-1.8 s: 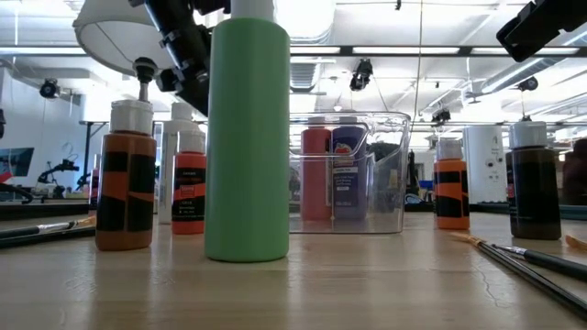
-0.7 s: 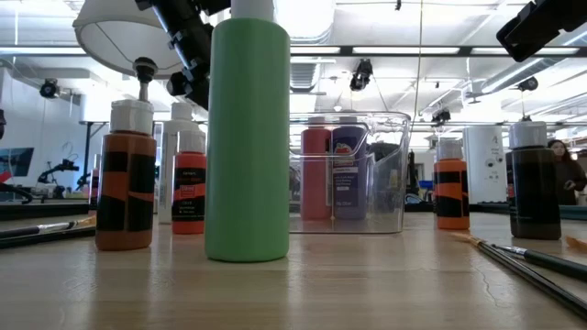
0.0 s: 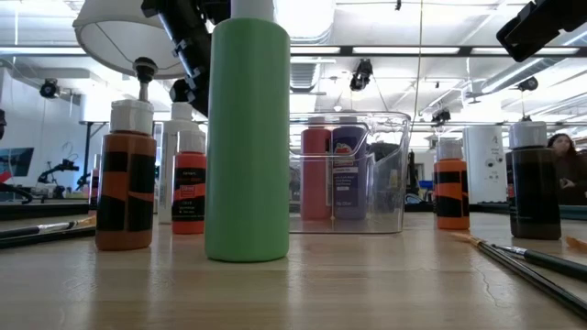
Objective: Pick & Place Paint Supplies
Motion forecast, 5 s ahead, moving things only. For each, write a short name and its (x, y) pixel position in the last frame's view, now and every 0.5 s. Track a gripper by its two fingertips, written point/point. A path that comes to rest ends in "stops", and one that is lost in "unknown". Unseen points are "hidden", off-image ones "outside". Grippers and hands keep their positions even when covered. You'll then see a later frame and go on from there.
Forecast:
dark gray-green paint bottle: hidden hidden hidden hidden hidden hidden (281, 50) (279, 65) (283, 93) (286, 135) (287, 158)
robot's left gripper: (227, 130)/(241, 125) (224, 135)/(236, 132) (230, 132)/(242, 129) (232, 132)/(240, 129) (232, 126)/(240, 123) (242, 59)/(249, 53) (256, 12)/(261, 1) (262, 35)/(267, 24) (272, 56)/(277, 48) (281, 87)/(285, 82) (285, 109)/(289, 106)

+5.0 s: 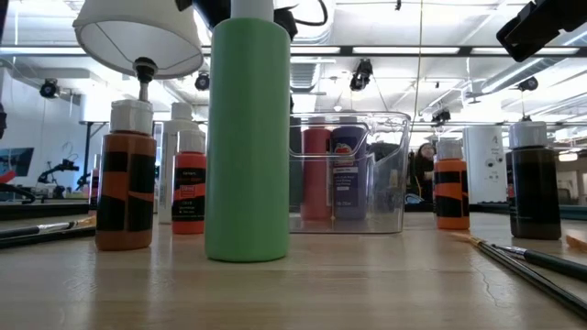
robot's left gripper: (285, 109)/(289, 106) (287, 121)/(292, 119) (287, 124)/(292, 123) (284, 122)/(292, 121) (291, 84)/(300, 80) (288, 44)/(296, 35) (264, 54)/(279, 45) (249, 94)/(269, 92) (243, 126)/(263, 125) (237, 131)/(258, 130) (230, 143)/(251, 142)

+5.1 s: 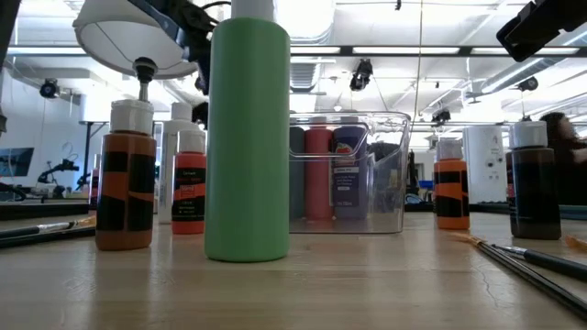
small yellow paint bottle: hidden hidden hidden hidden hidden hidden hidden hidden hidden (310, 12) (318, 27)
robot's left gripper: (231, 146)/(252, 145) (229, 158)/(250, 157) (229, 164)/(249, 163) (232, 174)/(252, 174) (232, 173)/(252, 173) (236, 173)/(248, 173) (237, 173)/(247, 173) (241, 137)/(251, 135) (262, 67)/(269, 60) (292, 8)/outside (308, 24)/(310, 9)

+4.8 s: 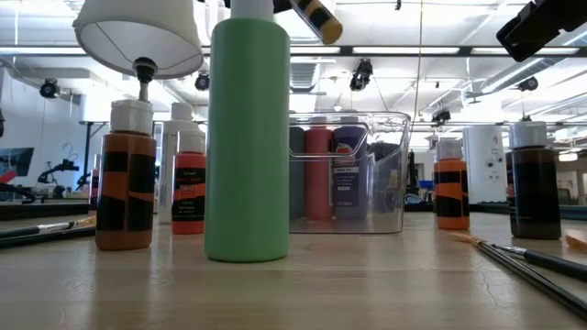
small yellow paint bottle: (316, 15) (322, 42) (326, 82) (328, 139) (330, 155) (331, 134) (335, 109) (340, 119) (343, 142) (345, 164) (344, 177)
robot's left gripper: (299, 4)/outside (314, 45)/(317, 32) (317, 62)/(323, 54) (321, 124)/(329, 121) (328, 136)/(337, 134) (322, 102)/(330, 100) (325, 72)/(335, 67) (330, 99)/(343, 94) (332, 113)/(345, 110) (335, 136)/(349, 133) (334, 152)/(348, 150)

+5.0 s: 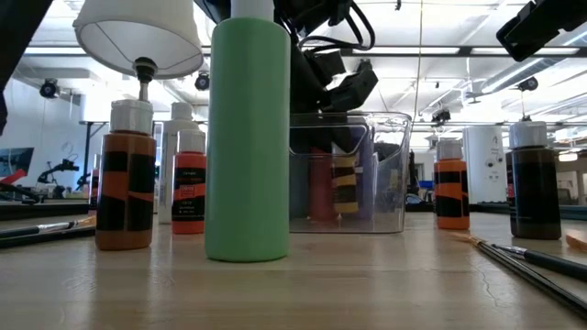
robot's left gripper: (334, 152)/(347, 150) (333, 154)/(346, 152) (331, 155)/(348, 153) (334, 131)/(350, 129) (299, 56)/(312, 49) (249, 4)/outside (177, 34)/(187, 34) (131, 57)/(143, 57) (84, 103)/(97, 104) (90, 128)/(104, 128) (86, 140)/(108, 140)

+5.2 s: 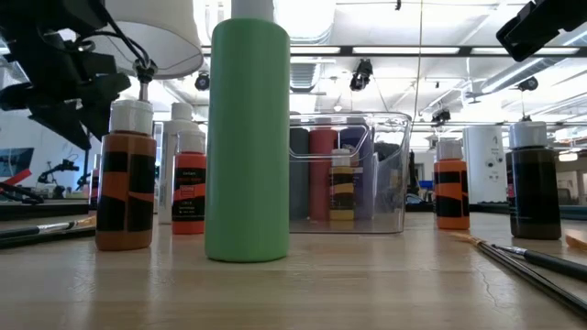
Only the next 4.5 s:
small pink paint bottle: (99, 184) (99, 184) (99, 184) (99, 184) (99, 184) hidden hidden (210, 51) (244, 18) hidden
robot's left gripper: (88, 146)/(112, 145) (94, 158)/(118, 157) (97, 161)/(118, 161) (103, 161)/(115, 160) (109, 153)/(121, 153) (147, 96)/(158, 93) (179, 57)/(187, 50) (203, 30)/(209, 20) (236, 0)/outside outside

